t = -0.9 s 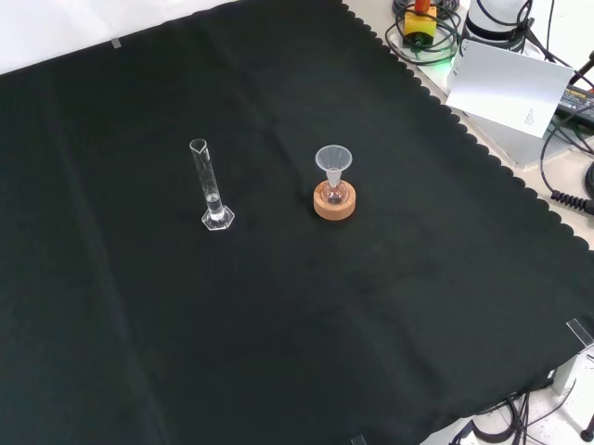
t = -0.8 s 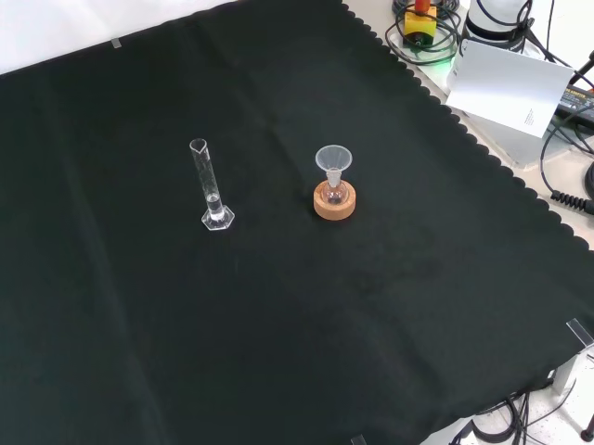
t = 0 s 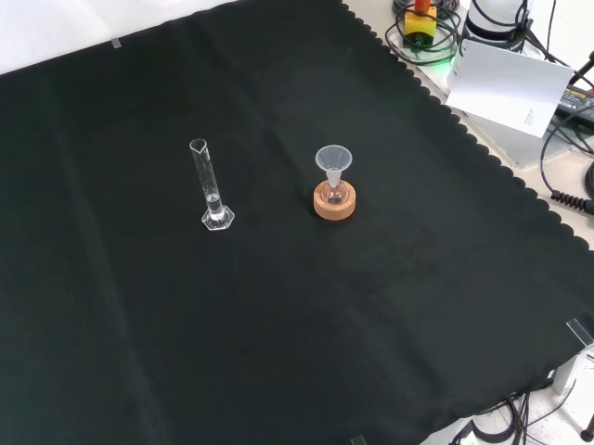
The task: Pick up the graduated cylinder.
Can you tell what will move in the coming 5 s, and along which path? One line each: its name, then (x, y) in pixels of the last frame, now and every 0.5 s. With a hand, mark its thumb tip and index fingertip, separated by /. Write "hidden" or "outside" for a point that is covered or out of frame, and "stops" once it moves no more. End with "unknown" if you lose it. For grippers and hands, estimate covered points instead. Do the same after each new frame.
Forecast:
white five-fingered robot hand: outside outside outside (231, 64)/(170, 54) (227, 95)/(167, 87) (226, 126)/(164, 118) (228, 139)/(167, 133) (229, 149)/(171, 147) (230, 159)/(175, 161) (230, 166)/(177, 168) (229, 172)/(180, 176)

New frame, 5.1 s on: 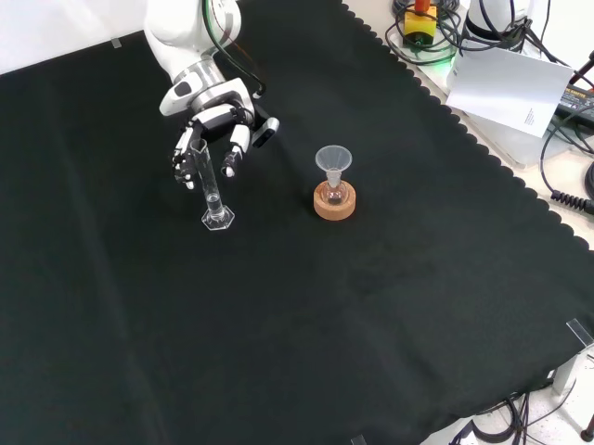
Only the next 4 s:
clear glass graduated cylinder: (209, 186) (209, 186) (209, 186) (210, 186) (210, 186) (209, 186) (210, 179) (213, 167) (215, 155)
white five-fingered robot hand: (229, 173)/(180, 177) (228, 176)/(180, 181) (229, 179)/(181, 184) (228, 182)/(184, 189) (226, 183)/(184, 190) (223, 185)/(185, 191) (223, 181)/(190, 186) (225, 171)/(196, 175) (226, 161)/(201, 165)

